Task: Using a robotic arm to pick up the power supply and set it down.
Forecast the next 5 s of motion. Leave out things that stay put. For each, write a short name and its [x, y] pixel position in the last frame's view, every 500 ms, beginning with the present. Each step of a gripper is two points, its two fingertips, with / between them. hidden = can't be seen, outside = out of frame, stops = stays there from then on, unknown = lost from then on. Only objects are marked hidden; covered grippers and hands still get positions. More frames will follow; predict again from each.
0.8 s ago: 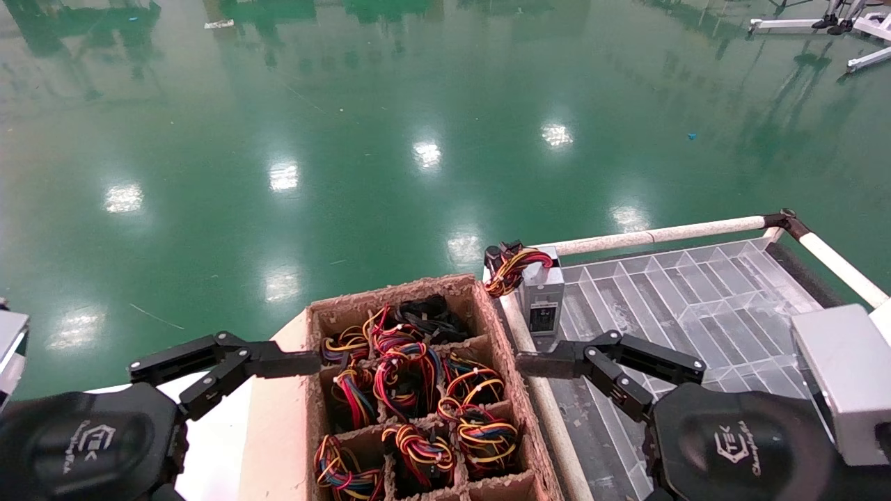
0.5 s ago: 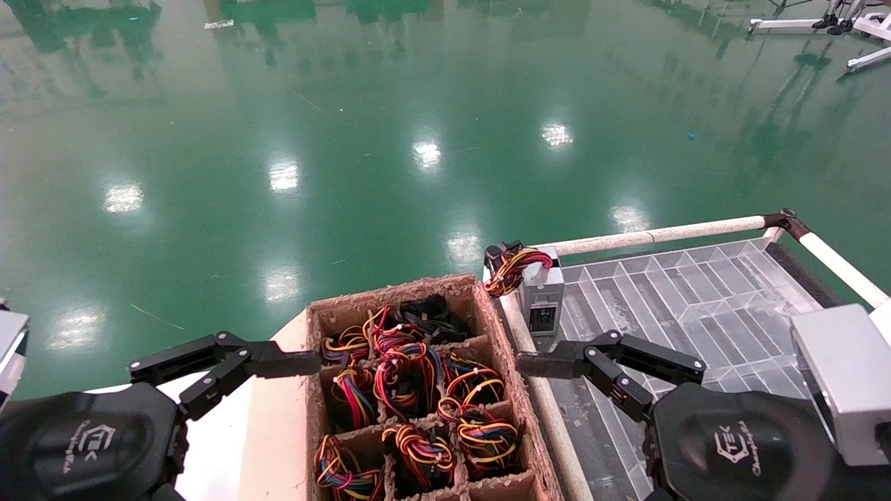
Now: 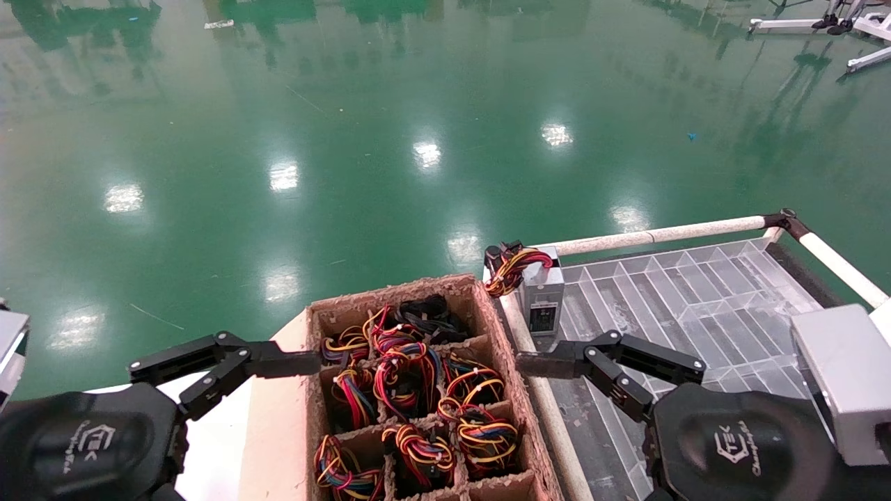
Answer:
grey power supply with coloured cables: [484, 454] [484, 454] [484, 454] [484, 454] [484, 454] [485, 453] [485, 450] [486, 448] [491, 408] [527, 268] [564, 230]
robot's left gripper: outside/[318, 362] outside/[319, 363] [327, 499]/[329, 375] [342, 458]/[342, 402] [345, 436]/[345, 422] [345, 432]/[345, 425] [345, 432]/[345, 425] [345, 438]/[345, 420] [341, 464]/[340, 398] outside/[327, 372] outside/[319, 363]
robot's right gripper: outside/[526, 397] outside/[526, 397] outside/[524, 404] outside/[520, 442] outside/[512, 426] [489, 479]/[494, 415] [498, 457]/[501, 425] [502, 440]/[503, 431] [502, 365]/[503, 361] [544, 199]/[545, 194] [610, 153]/[611, 149]

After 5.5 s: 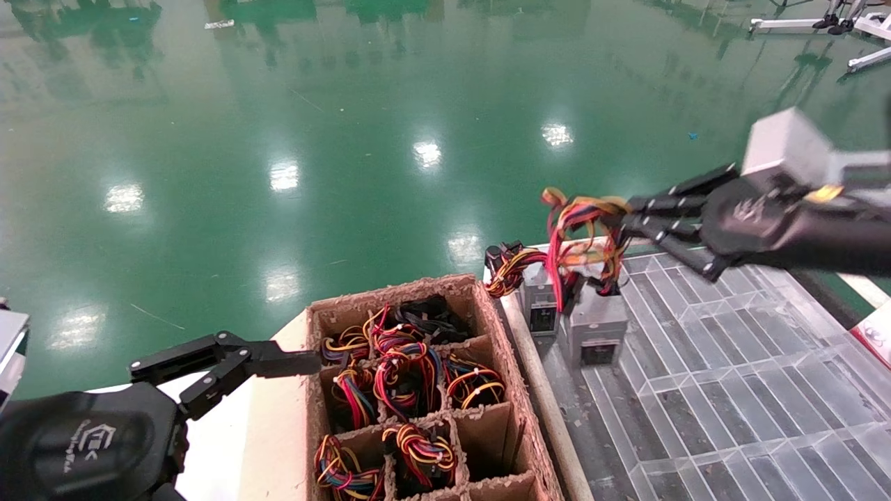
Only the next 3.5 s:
grey power supply with coloured cables: [590, 292] [553, 326] [547, 327] [569, 331] [571, 334] [563, 341] stops
robot's right gripper: [601, 227]/[602, 223] [559, 262]/[560, 259] [550, 270]/[551, 268] [571, 278]/[572, 275] [576, 280]/[578, 276] [587, 272]/[596, 254] [598, 267]/[618, 229] [589, 279]/[614, 227]

